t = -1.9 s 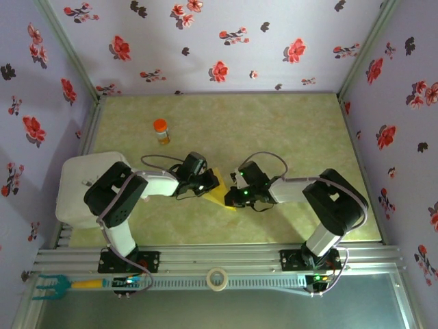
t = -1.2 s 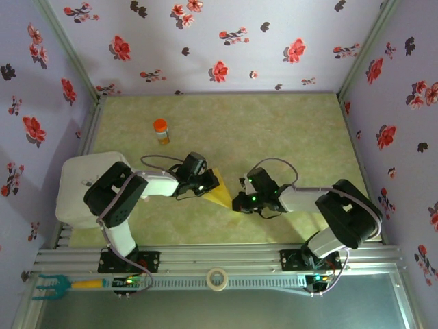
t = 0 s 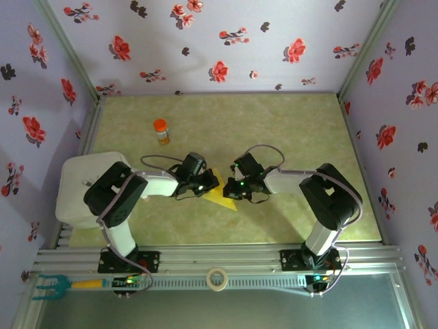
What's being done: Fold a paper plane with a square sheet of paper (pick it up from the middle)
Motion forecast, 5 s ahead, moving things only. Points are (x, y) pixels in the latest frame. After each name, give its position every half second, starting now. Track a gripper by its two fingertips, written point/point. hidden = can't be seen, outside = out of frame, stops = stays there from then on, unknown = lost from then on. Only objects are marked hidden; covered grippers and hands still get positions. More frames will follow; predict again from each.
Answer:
robot's left gripper: (218, 184)/(218, 184) (217, 184)/(218, 184) (220, 184)/(220, 184) (221, 188)/(222, 188) (214, 183)/(214, 183) (205, 179)/(205, 178) (194, 174)/(195, 174) (194, 163)/(196, 162) (225, 182)/(226, 182) stops

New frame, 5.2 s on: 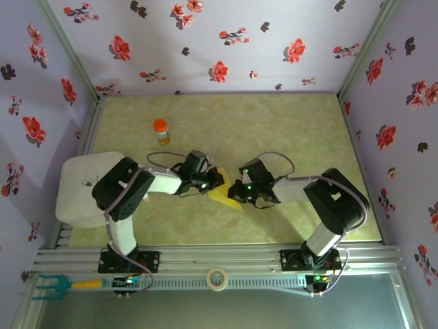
robot's left gripper: (223, 182)/(224, 182) (223, 182)/(224, 182) (224, 182)/(224, 182) (224, 183)/(224, 183) (224, 182)/(225, 181) (229, 182)/(229, 182) (228, 185)/(228, 185) (213, 171)/(214, 171) (207, 166)/(207, 166) (229, 177)/(230, 177) (227, 185)/(228, 184)
robot's right gripper: (228, 196)/(229, 196) (237, 205)/(237, 205) (241, 207)/(242, 207) (230, 196)/(230, 196) stops

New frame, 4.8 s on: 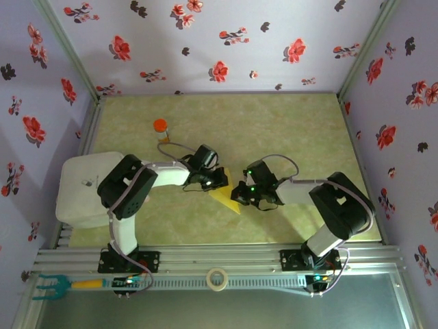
yellow folded paper: (222, 188) (222, 188) (225, 191) (225, 192) (225, 192) (225, 193) (225, 193) (224, 192) (223, 191) (232, 182) (243, 171)
robot's left gripper: (227, 185)/(227, 185) (227, 185)/(228, 184) (227, 185)/(228, 185) (226, 185)/(226, 185) (225, 185)/(225, 185) (225, 185)/(225, 185) (224, 185)/(225, 185) (224, 185)/(225, 184) (224, 185)/(225, 184) (223, 181)/(227, 178) (212, 164)/(217, 162)
robot's right gripper: (231, 198)/(232, 198) (232, 203)/(232, 203) (238, 214)/(239, 214) (241, 212)/(245, 214) (239, 211)/(243, 215) (238, 211)/(242, 214) (237, 210)/(241, 213) (234, 206)/(238, 209) (234, 204)/(237, 207) (235, 203)/(235, 204) (246, 190)/(246, 190)

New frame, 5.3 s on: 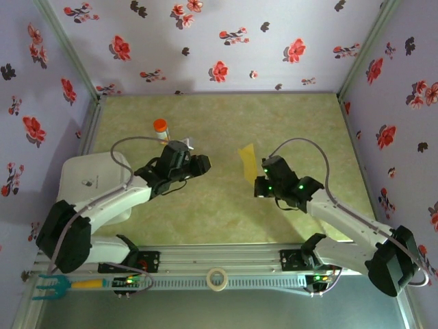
yellow folded paper: (249, 164) (249, 163) (245, 166) (240, 173) (234, 180) (233, 182) (233, 183) (233, 183) (233, 184) stops
robot's left gripper: (203, 164)/(209, 162) (187, 164)/(196, 162) (175, 167)/(184, 164) (176, 169)/(184, 165) (197, 175)/(201, 173) (203, 176)/(207, 174) (211, 174)/(215, 173) (228, 173)/(229, 172) (228, 179)/(229, 179) (229, 186)/(229, 186) (229, 186)/(229, 186)
robot's right gripper: (258, 185)/(258, 185) (263, 181)/(263, 181) (242, 195)/(245, 193) (226, 198)/(236, 193) (236, 190)/(239, 190) (234, 194)/(235, 194) (227, 191)/(228, 193) (254, 176)/(256, 178) (249, 185)/(253, 189) (245, 190)/(250, 195) (243, 181)/(248, 187)

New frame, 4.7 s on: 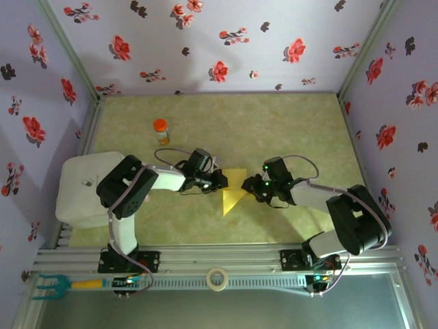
robot's left gripper: (229, 186)/(229, 186) (229, 186)/(229, 186) (229, 186)/(229, 186) (229, 186)/(229, 186) (226, 182)/(230, 180) (232, 184)/(234, 184) (231, 190)/(231, 190) (231, 191)/(231, 190) (229, 190)/(233, 188) (230, 195)/(240, 199) (228, 196)/(238, 204)
robot's right gripper: (243, 188)/(248, 193) (241, 180)/(246, 186) (241, 179)/(244, 184) (239, 177)/(242, 181) (245, 182)/(245, 182) (248, 182)/(248, 183) (248, 184)/(249, 186) (246, 182)/(248, 185) (246, 185)/(246, 185) (246, 181)/(246, 181) (246, 179)/(246, 179)

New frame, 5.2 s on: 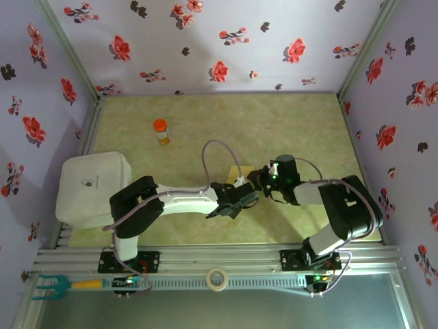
robot's left gripper: (226, 197)/(235, 204) (227, 197)/(232, 201) (230, 197)/(233, 200) (230, 198)/(233, 200) (231, 199)/(231, 199) (232, 200)/(232, 200) (237, 201)/(238, 201) stops
robot's right gripper: (246, 178)/(246, 178) (246, 178)/(246, 178) (246, 178)/(246, 178) (246, 178)/(246, 178) (246, 178)/(249, 183) (262, 175)/(267, 181) (261, 178)/(266, 183) (254, 178)/(256, 180) (246, 182)/(247, 183) (244, 181)/(244, 182) (243, 180)/(244, 181)

